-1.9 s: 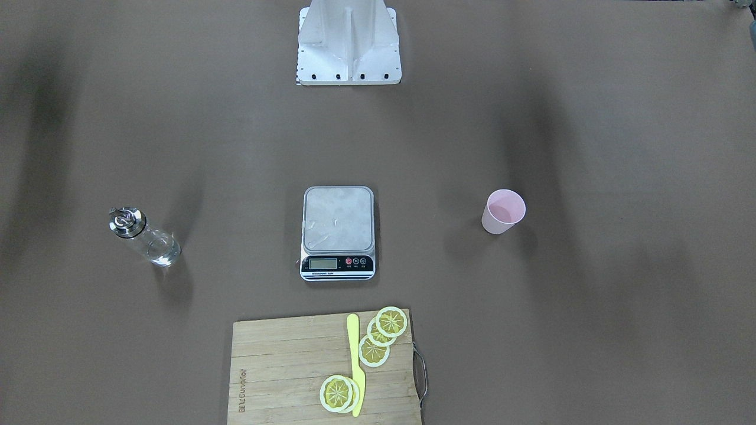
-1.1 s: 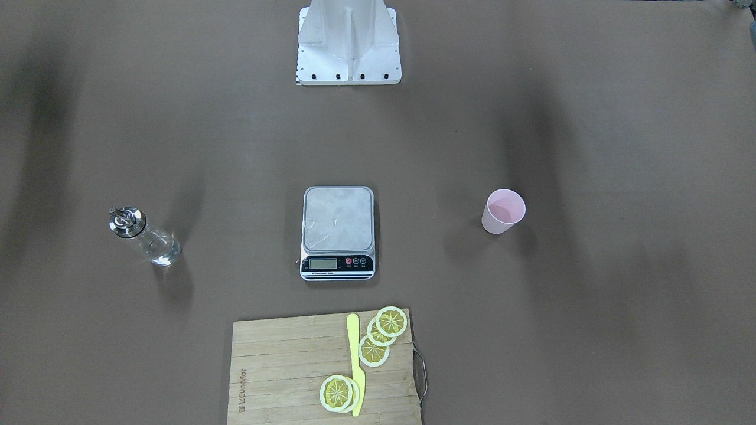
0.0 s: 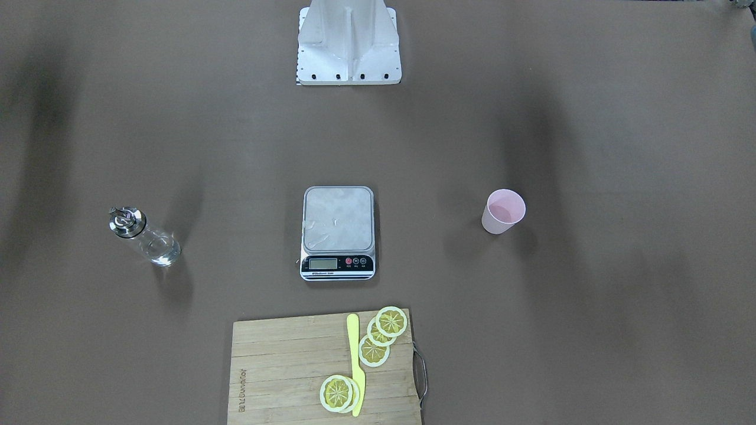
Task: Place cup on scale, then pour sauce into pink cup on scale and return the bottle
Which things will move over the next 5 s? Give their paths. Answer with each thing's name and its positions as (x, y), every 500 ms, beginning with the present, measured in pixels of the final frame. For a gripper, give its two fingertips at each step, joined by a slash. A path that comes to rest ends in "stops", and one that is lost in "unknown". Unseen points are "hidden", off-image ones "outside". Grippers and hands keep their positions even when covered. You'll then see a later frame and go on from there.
robot's left gripper: outside outside outside/(751, 155) outside/(750, 154) outside/(722, 152) (614, 178)/(575, 186) (561, 194)/(525, 200) (540, 200)/(504, 206) (532, 203)/(504, 208) (515, 206)/(511, 206) (513, 204)/(512, 204)

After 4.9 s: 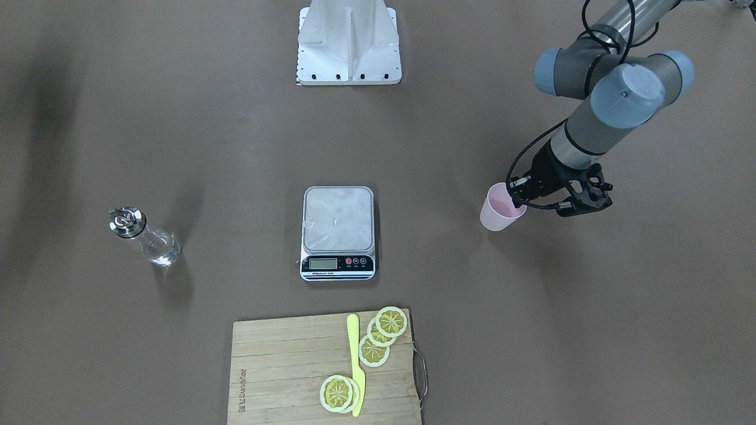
pink plastic cup: (502, 207) (449, 190) (396, 184) (340, 198) stops
robot's left gripper: (515, 204)/(514, 204) (480, 194)/(479, 194) (397, 170)/(396, 171) (357, 196)/(356, 196) (352, 195)/(351, 196) (352, 194)/(350, 195) (372, 189)/(341, 199) (406, 175)/(365, 187) (423, 169)/(383, 181) (425, 170)/(385, 182) (429, 172)/(389, 185)
robot's right gripper: outside outside outside outside outside outside outside outside (11, 96)/outside (104, 121)/(50, 133) (150, 145)/(100, 157)

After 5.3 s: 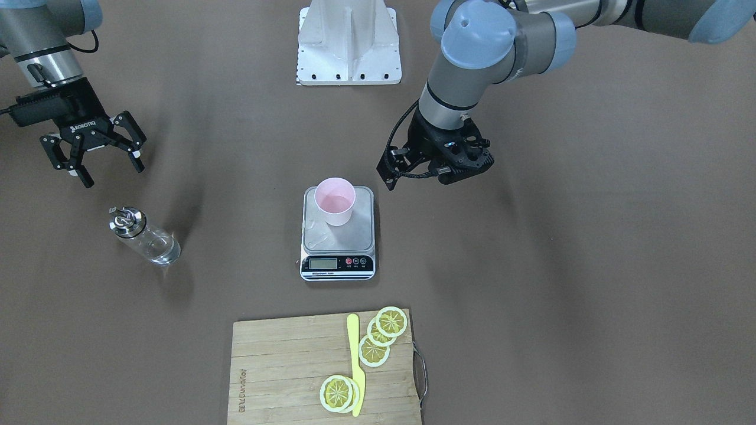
clear glass bottle with metal spout: (147, 238) (147, 238) (147, 238) (147, 238) (147, 238) (145, 239) (144, 239) (142, 240) (132, 247) (117, 257) (150, 236)
robot's left gripper: (429, 173)/(390, 185) (431, 174)/(391, 186) (433, 175)/(394, 187) (434, 176)/(395, 187) (435, 176)/(395, 188) (435, 176)/(396, 188) (436, 177)/(396, 190) (437, 179)/(397, 191) (437, 179)/(398, 192) (450, 187)/(409, 197) (476, 198)/(434, 206)
robot's right gripper: (141, 171)/(94, 184) (139, 186)/(92, 200) (155, 202)/(108, 215) (164, 211)/(116, 224) (176, 226)/(130, 241) (175, 229)/(129, 244) (173, 234)/(127, 249) (170, 247)/(137, 258) (151, 264)/(115, 276) (143, 272)/(101, 281) (165, 254)/(123, 257)

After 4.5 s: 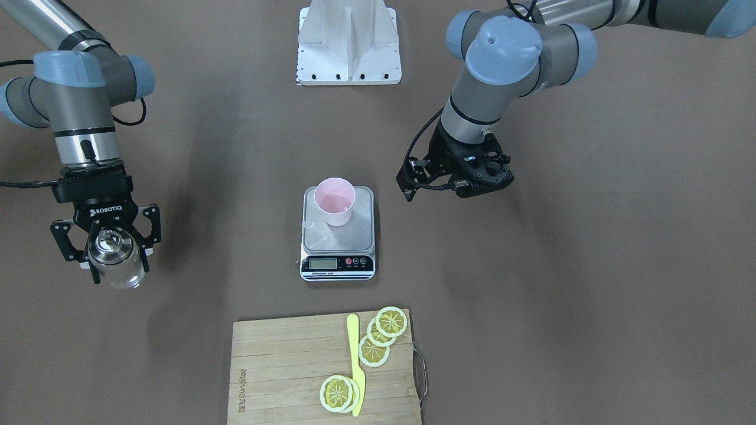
clear glass bottle with metal spout: (117, 257) (150, 236) (182, 217) (193, 211) (205, 205) (216, 203) (226, 204) (235, 206) (237, 206) stops
robot's left gripper: (450, 187)/(409, 197) (476, 198)/(434, 206) (487, 202)/(445, 210) (489, 202)/(448, 211) (492, 203)/(450, 211) (495, 204)/(453, 212) (496, 204)/(455, 212) (499, 205)/(458, 212) stops
robot's right gripper: (143, 272)/(101, 281) (165, 254)/(123, 257) (195, 237)/(157, 239) (219, 224)/(187, 225) (204, 223)/(180, 221) (213, 224)/(196, 220) (225, 227)/(213, 222) (227, 227)/(219, 220) (226, 226)/(222, 219) (224, 227)/(222, 219) (231, 225)/(227, 218)

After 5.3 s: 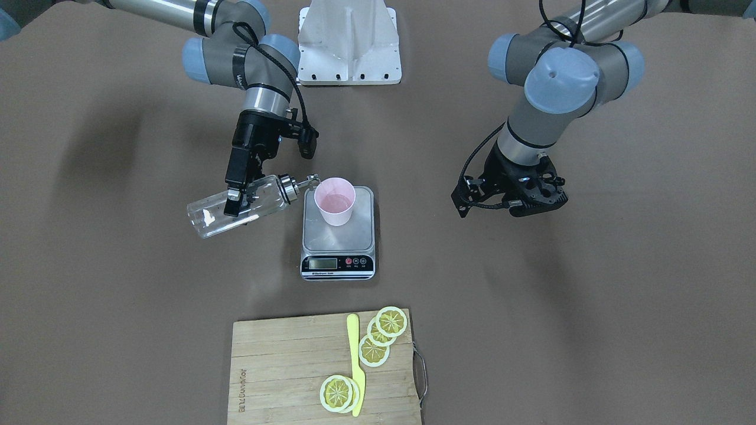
clear glass bottle with metal spout: (246, 205) (247, 208) (211, 219) (172, 231) (140, 242) (138, 251) (136, 260) (134, 264) (131, 262) stops
robot's right gripper: (238, 226)/(229, 219) (251, 228)/(227, 226) (212, 231)/(175, 234) (181, 243)/(141, 247) (164, 259)/(126, 263) (161, 267)/(124, 270) (159, 272)/(123, 276) (169, 280)/(124, 284) (172, 278)/(124, 283) (149, 253)/(101, 259) (122, 204)/(73, 211)

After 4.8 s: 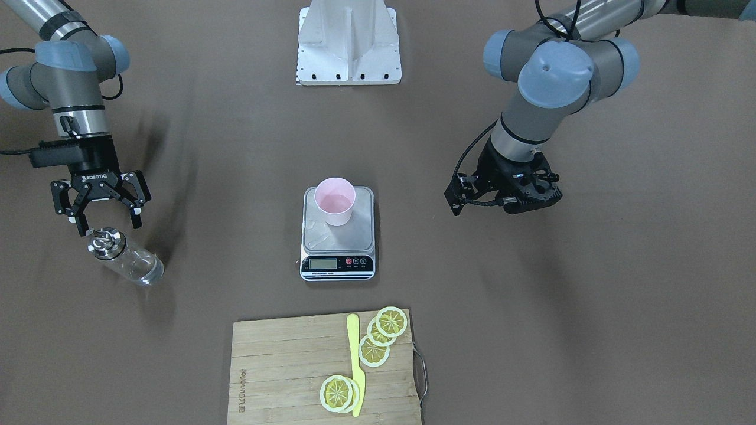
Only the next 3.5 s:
robot's left gripper: (496, 203)/(455, 211) (496, 203)/(455, 210) (496, 202)/(455, 209) (561, 216)/(517, 224) (754, 212)/(700, 217) outside outside outside
robot's right gripper: (136, 229)/(87, 235) (105, 166)/(55, 175) (46, 135)/outside outside outside outside stops

